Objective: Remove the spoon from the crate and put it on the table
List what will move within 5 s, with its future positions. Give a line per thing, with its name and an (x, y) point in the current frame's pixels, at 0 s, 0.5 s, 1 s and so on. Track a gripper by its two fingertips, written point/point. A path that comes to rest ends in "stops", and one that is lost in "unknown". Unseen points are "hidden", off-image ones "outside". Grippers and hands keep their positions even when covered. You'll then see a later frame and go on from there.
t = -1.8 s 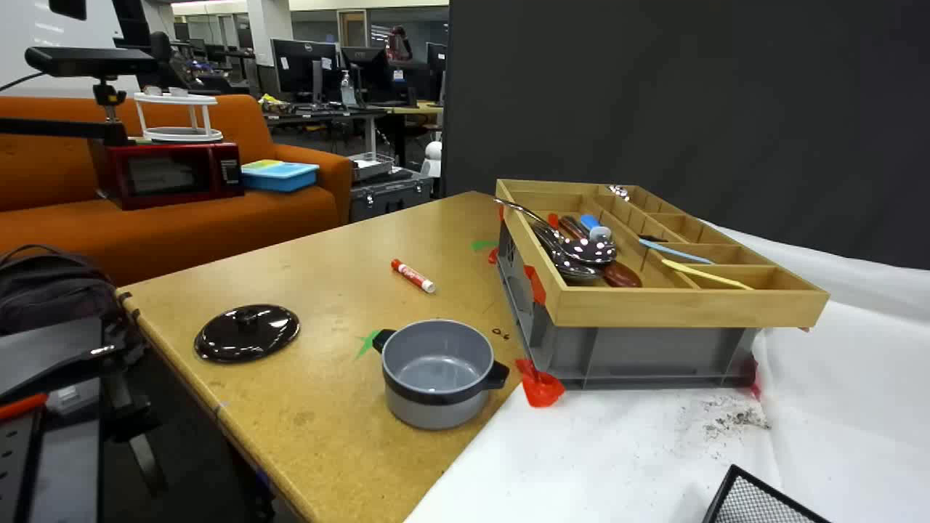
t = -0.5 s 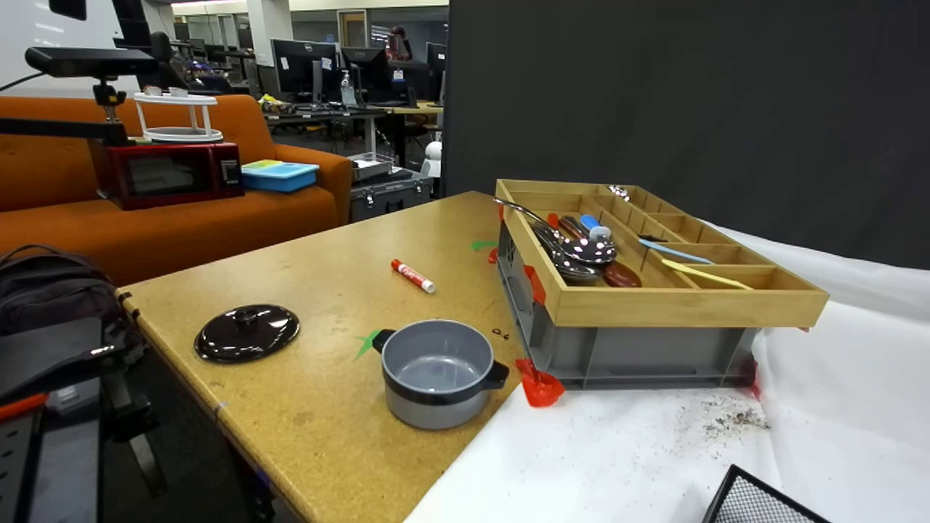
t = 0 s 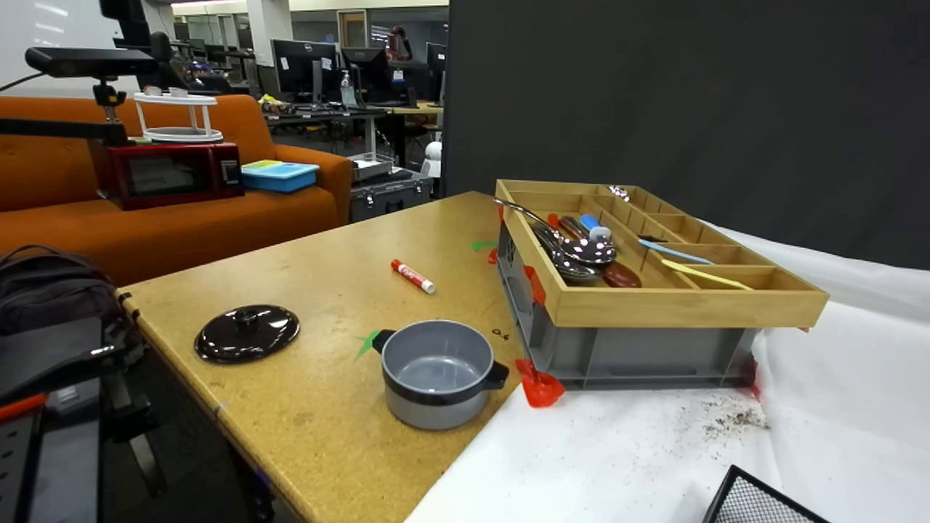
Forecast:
gripper: (126, 17)/outside (262, 27)/(273, 5) (316, 14)/outside (334, 32)/(363, 16) (412, 64)/(456, 52) (460, 104)/(516, 100) (474, 149)/(531, 148) (498, 174)/(551, 168) (508, 169)/(561, 161) (516, 192)/(564, 180) (538, 214)/(583, 198)

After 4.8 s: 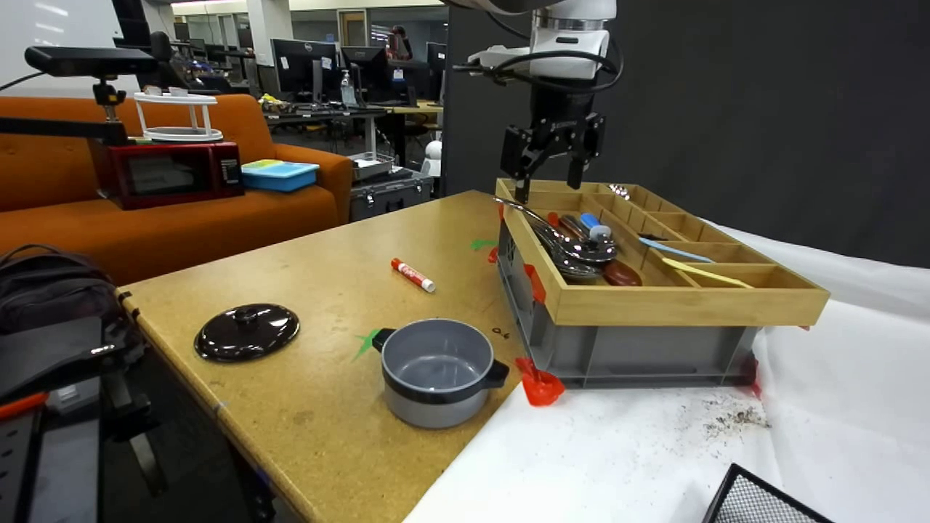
silver slotted serving spoon: (570, 240) (570, 240) (570, 240) (569, 239) (568, 235) (567, 231) (550, 225) (518, 216) (487, 207) (462, 235) (443, 258)
gripper: (525, 204)/(571, 189) (567, 228)/(599, 216) (566, 235)/(603, 221) (551, 240)/(586, 227) (547, 237)/(566, 230) (548, 234)/(551, 233) (568, 204)/(572, 203) (562, 177)/(567, 176) (477, 193)/(482, 194) (458, 231)/(463, 231) (440, 251)/(445, 251)

